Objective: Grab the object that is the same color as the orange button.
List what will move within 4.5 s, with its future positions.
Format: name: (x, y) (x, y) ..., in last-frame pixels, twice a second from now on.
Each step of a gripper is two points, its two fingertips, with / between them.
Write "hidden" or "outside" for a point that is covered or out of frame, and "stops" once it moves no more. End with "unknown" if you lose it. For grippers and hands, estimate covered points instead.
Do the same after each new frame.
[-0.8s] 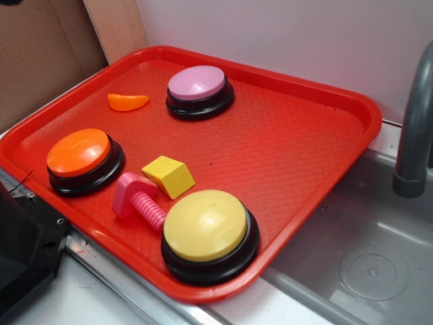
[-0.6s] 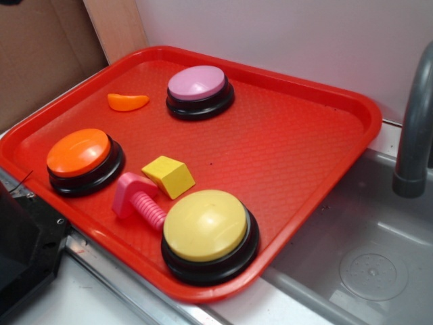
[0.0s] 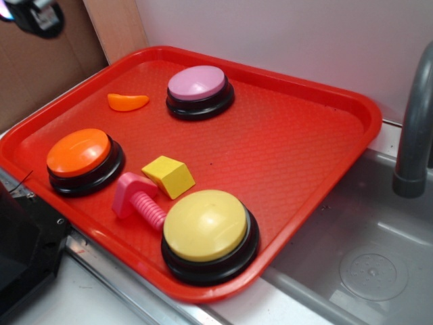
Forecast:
orange toy fruit slice: (127, 102) (127, 102) (127, 102) (120, 106) (120, 106) (119, 106) (119, 107) (115, 104) (118, 60) (122, 16)
robot's right gripper: (26, 31)/(60, 43) (86, 65)/(114, 79) (114, 82)/(126, 99) (121, 100)/(126, 119) (128, 104)/(132, 123) (129, 107)/(132, 119) (130, 109)/(133, 120) (130, 109)/(134, 119) (121, 59)/(134, 65) (140, 9)/(163, 8)

